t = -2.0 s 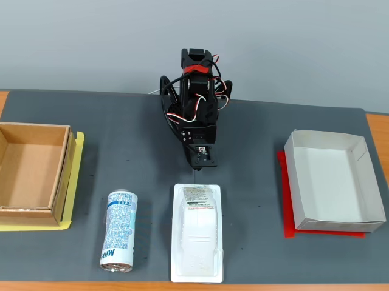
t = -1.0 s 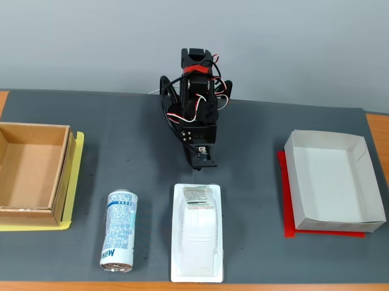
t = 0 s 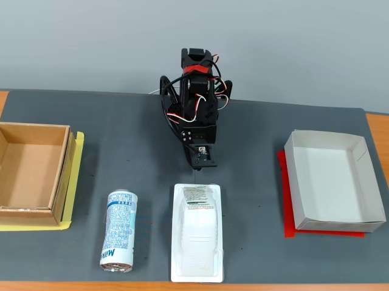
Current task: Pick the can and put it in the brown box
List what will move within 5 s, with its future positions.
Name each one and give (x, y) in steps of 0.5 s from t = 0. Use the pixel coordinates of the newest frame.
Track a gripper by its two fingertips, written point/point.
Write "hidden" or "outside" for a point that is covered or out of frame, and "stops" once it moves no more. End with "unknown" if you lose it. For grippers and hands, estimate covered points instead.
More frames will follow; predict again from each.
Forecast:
gripper: (196, 171)/(196, 171) (197, 168)/(197, 168) (178, 173)/(178, 173) (124, 201)/(124, 201) (121, 219)/(94, 214) (133, 228)/(103, 223) (141, 232)/(113, 228) (139, 236)/(112, 233) (138, 241)/(111, 238) (134, 242)/(119, 240) (131, 242)/(116, 240)

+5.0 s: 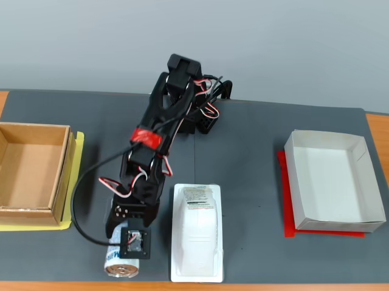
white and blue Milkis can: (124, 233) (86, 199) (46, 169) (20, 158) (11, 160) (13, 168) (15, 172) stops
gripper: (131, 242)/(116, 240) (92, 206)/(76, 202) (42, 165)/(27, 158) (26, 163)/(10, 156) (16, 168)/(0, 161) (15, 167)/outside (44, 170)/(43, 170) (97, 159)/(96, 159) (148, 159)/(147, 159) (187, 170)/(185, 170) (198, 184)/(197, 184)

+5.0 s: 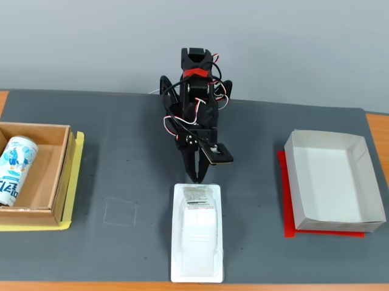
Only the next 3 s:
gripper: (198, 184)/(197, 184) (201, 172)/(200, 172) stops

